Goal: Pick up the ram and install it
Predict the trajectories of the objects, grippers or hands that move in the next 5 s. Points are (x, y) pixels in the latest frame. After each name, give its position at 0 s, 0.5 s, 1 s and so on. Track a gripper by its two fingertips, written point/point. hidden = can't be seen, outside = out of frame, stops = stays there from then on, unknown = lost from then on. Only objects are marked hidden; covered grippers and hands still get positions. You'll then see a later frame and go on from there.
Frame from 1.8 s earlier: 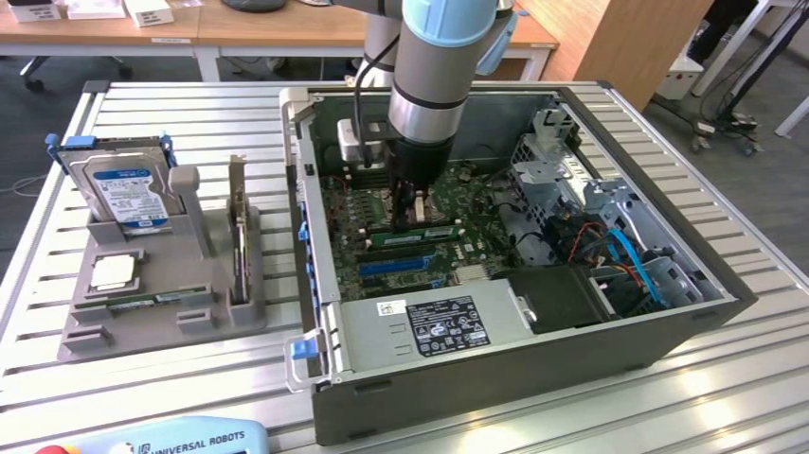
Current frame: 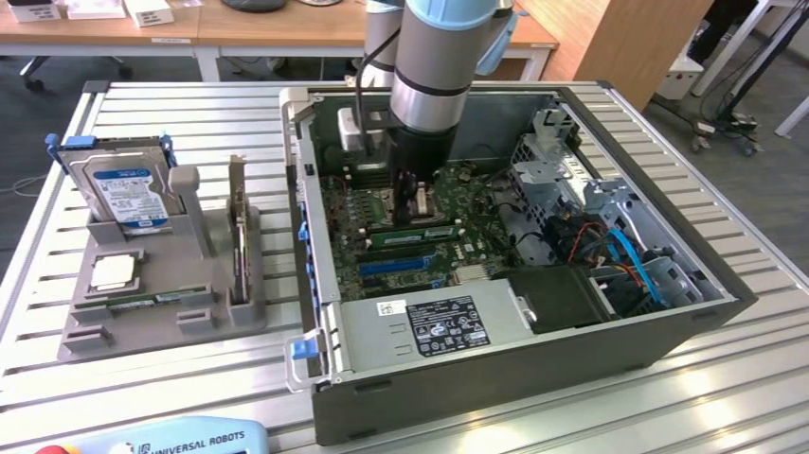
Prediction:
gripper: (399, 224)/(399, 225) (400, 219)/(400, 219) (401, 217)/(401, 217) (401, 217)/(401, 217) (405, 217)/(405, 217) (411, 216)/(411, 216) (418, 215)/(418, 215) (424, 215)/(424, 215) stops

